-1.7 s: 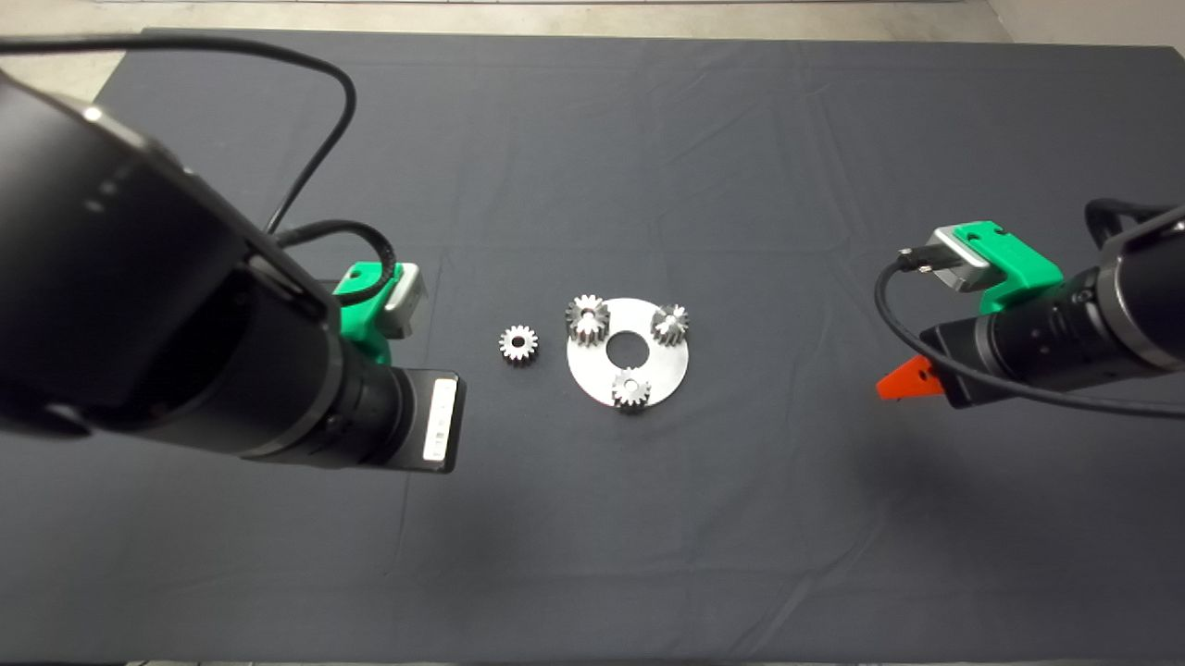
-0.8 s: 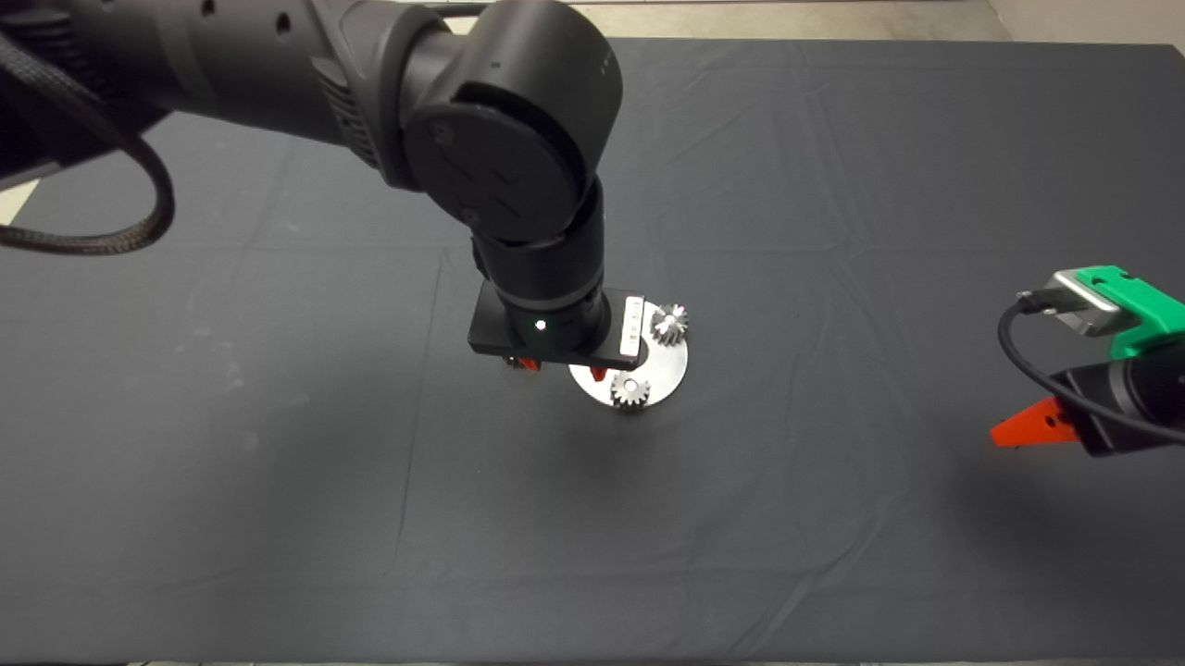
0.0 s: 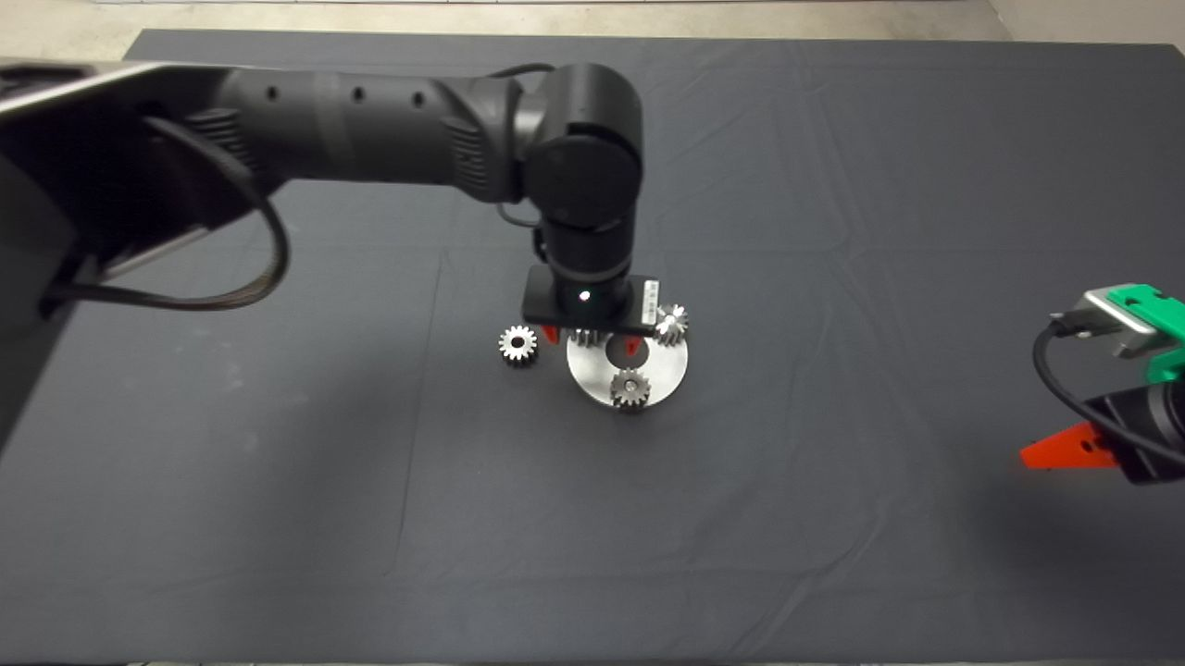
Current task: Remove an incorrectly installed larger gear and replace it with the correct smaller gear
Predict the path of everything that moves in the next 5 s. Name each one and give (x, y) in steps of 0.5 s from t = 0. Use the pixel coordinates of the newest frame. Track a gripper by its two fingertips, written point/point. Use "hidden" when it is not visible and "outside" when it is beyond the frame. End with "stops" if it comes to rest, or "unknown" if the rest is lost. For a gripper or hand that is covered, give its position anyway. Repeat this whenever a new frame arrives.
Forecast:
robot's left gripper: (562, 351)/(619, 355) (575, 322)/(640, 330) (574, 314)/(640, 325) (567, 334)/(635, 344) (563, 318)/(628, 329) (560, 322)/(621, 332) (566, 330)/(617, 339) (569, 329)/(615, 337) (572, 329)/(612, 336) stops
robot's right gripper: (1035, 460)/(1103, 446) (1035, 470)/(1103, 457) (1034, 477)/(1101, 463) (1034, 480)/(1101, 466) (1034, 488)/(1100, 473) (1035, 494)/(1101, 478) (1036, 498)/(1101, 481) (1029, 502)/(1093, 483) (1017, 508)/(1081, 488) (996, 521)/(1058, 500) (992, 523)/(1053, 502)

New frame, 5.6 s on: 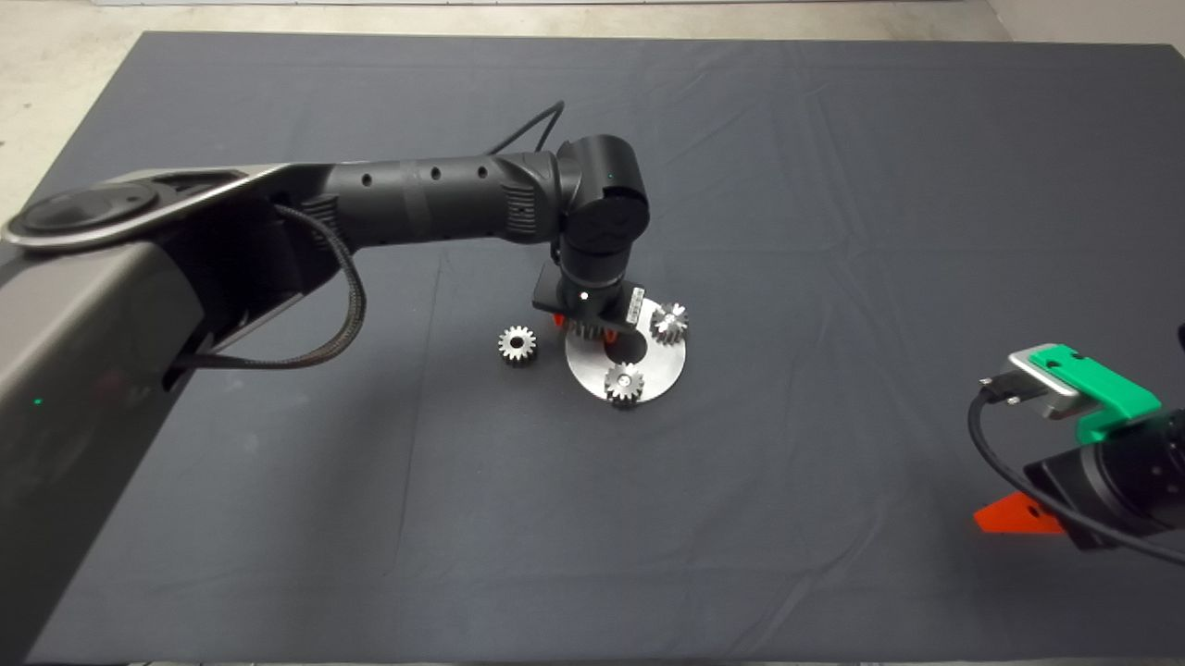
robot's left gripper: (568, 323)/(600, 330) (567, 321)/(601, 329) (566, 321)/(605, 331) (567, 278)/(608, 289) (566, 279)/(607, 290) (566, 283)/(606, 293) (566, 285)/(606, 295) (564, 287)/(605, 297) (564, 295)/(604, 304) (566, 302)/(606, 311) (568, 309)/(608, 318)
robot's right gripper: (992, 523)/(1053, 502) (988, 532)/(1050, 511) (986, 543)/(1047, 522) (970, 550)/(1029, 527) (958, 550)/(1016, 527) (957, 550)/(1016, 526) (956, 546)/(1015, 523) (945, 510)/(1006, 492) (941, 469)/(1002, 454) stops

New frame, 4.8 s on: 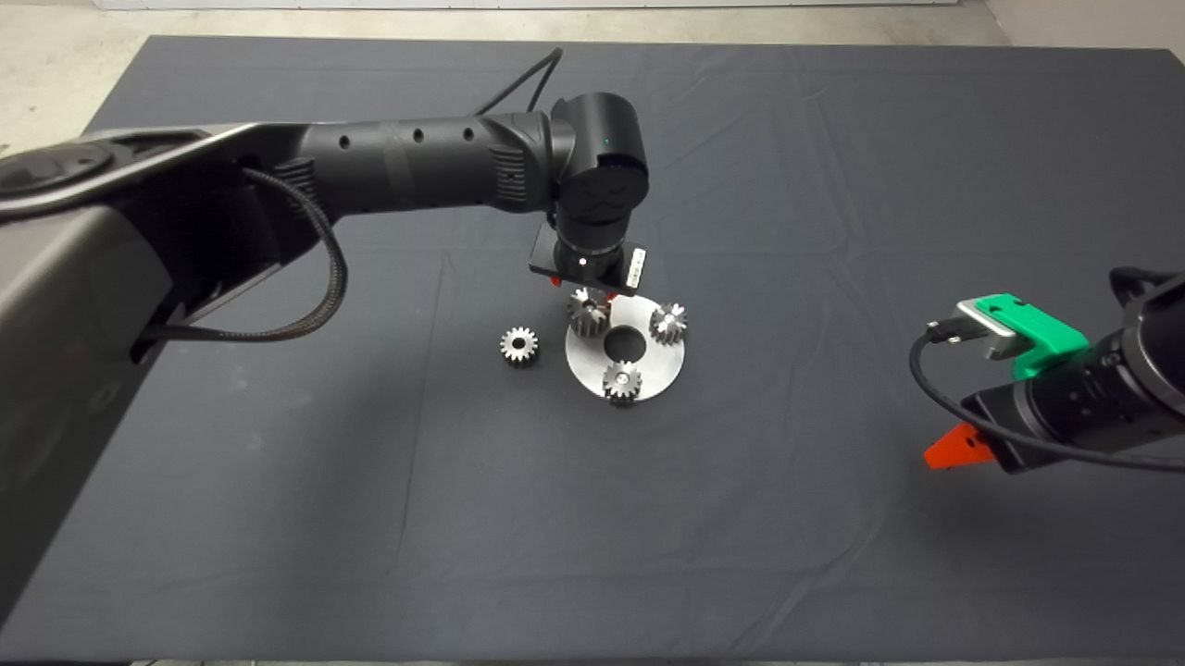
robot's left gripper: (567, 306)/(607, 315) (567, 313)/(607, 323) (573, 319)/(613, 329) (578, 312)/(623, 318) (577, 313)/(622, 319) (568, 341)/(610, 348) (564, 332)/(605, 339) (566, 326)/(607, 333) (570, 326)/(604, 332) stops
robot's right gripper: (941, 462)/(1002, 447) (941, 462)/(1001, 447) (940, 462)/(1001, 447) (935, 459)/(995, 444) (933, 459)/(994, 443) (932, 460)/(992, 443) (925, 461)/(984, 443) (918, 462)/(976, 443) stops

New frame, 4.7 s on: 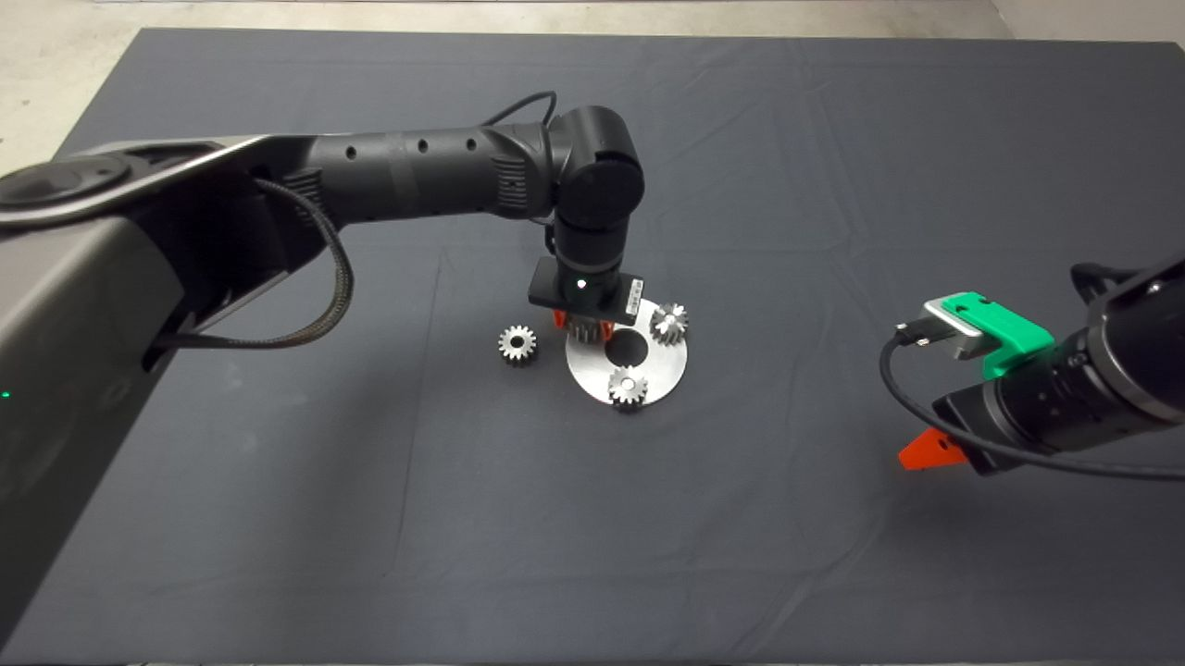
large silver gear: (585, 318) (585, 300) (585, 282) (481, 278) (366, 326) (406, 362) (440, 374) (453, 383) stops
robot's left gripper: (576, 329)/(603, 334) (578, 325)/(603, 330) (585, 278)/(609, 284) (504, 280)/(528, 283) (353, 335)/(381, 334) (396, 373)/(422, 372) (425, 387)/(456, 385) (430, 382)/(470, 380) (456, 375)/(502, 376) (509, 359)/(553, 361) (503, 337)/(545, 340)

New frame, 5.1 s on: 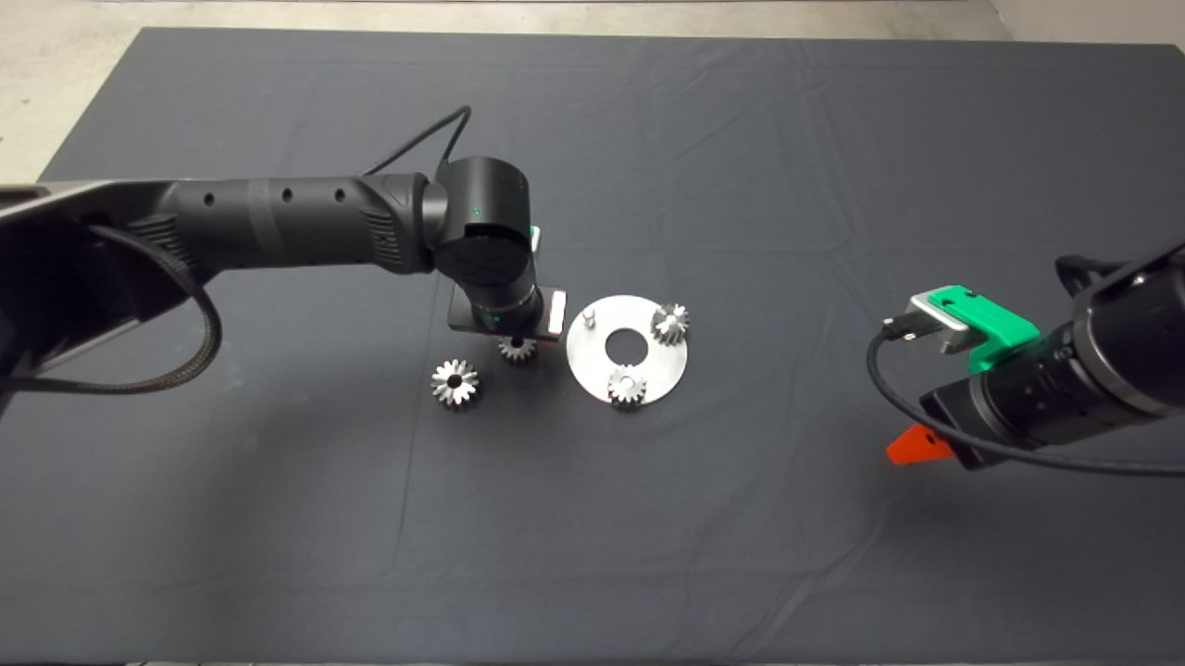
small silver gear: (518, 346) (516, 346) (510, 348) (506, 348) (504, 348) (504, 348) (515, 361) (534, 328) (567, 309) (567, 286) (572, 290)
robot's left gripper: (502, 335)/(544, 338) (498, 331)/(540, 334) (489, 344)/(531, 347) (494, 344)/(527, 347) (496, 344)/(525, 347) (499, 345)/(524, 347) (512, 355)/(533, 357) (531, 314)/(550, 316) (562, 307)/(581, 310) (563, 283)/(580, 287) (569, 291)/(585, 294)
robot's right gripper: (904, 457)/(962, 437) (903, 457)/(961, 437) (903, 457)/(961, 437) (903, 457)/(961, 437) (903, 457)/(960, 437) (903, 457)/(960, 437) (899, 456)/(956, 435) (881, 442)/(938, 422) (870, 415)/(929, 400) stops

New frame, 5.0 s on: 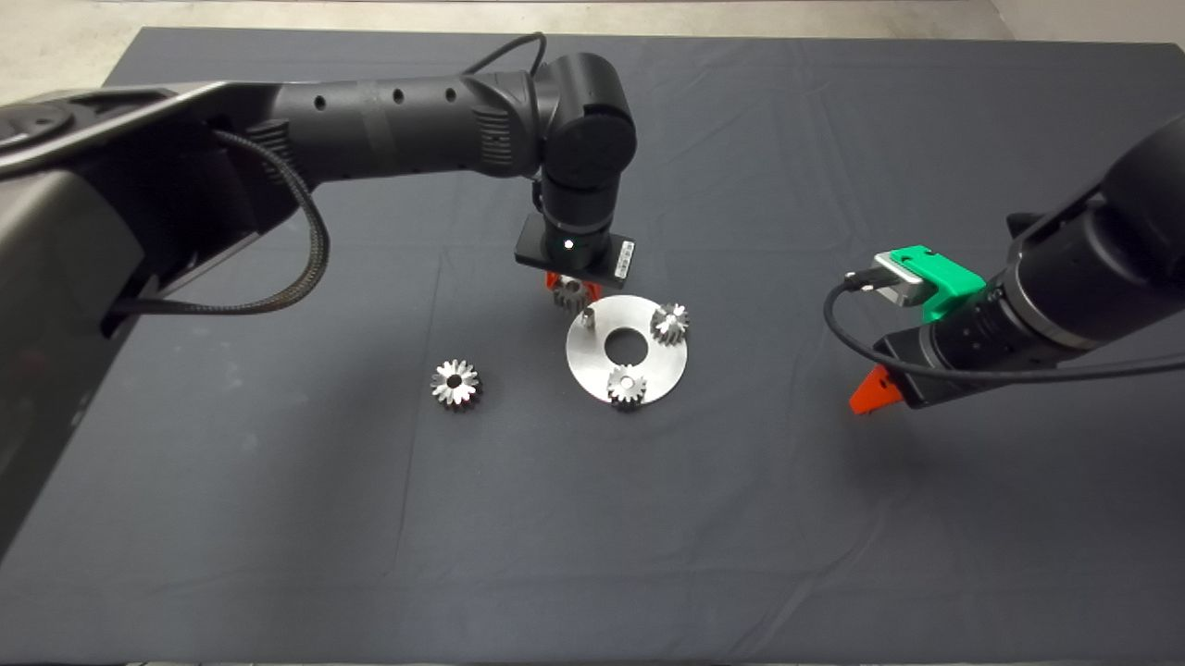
small silver gear: (572, 290) (582, 302) (586, 303) (589, 302) (589, 308) (589, 311) (589, 309) (589, 309) (586, 322) stops
robot's left gripper: (569, 291)/(585, 294) (577, 298)/(594, 302) (580, 299)/(597, 303) (585, 297)/(602, 300) (585, 298)/(602, 301) (585, 304)/(602, 307) (585, 301)/(602, 304) (586, 301)/(603, 305) (585, 321)/(601, 324) stops
robot's right gripper: (866, 409)/(925, 394) (868, 400)/(927, 385) (869, 395)/(928, 381) (869, 395)/(928, 381) (870, 390)/(929, 376) stops

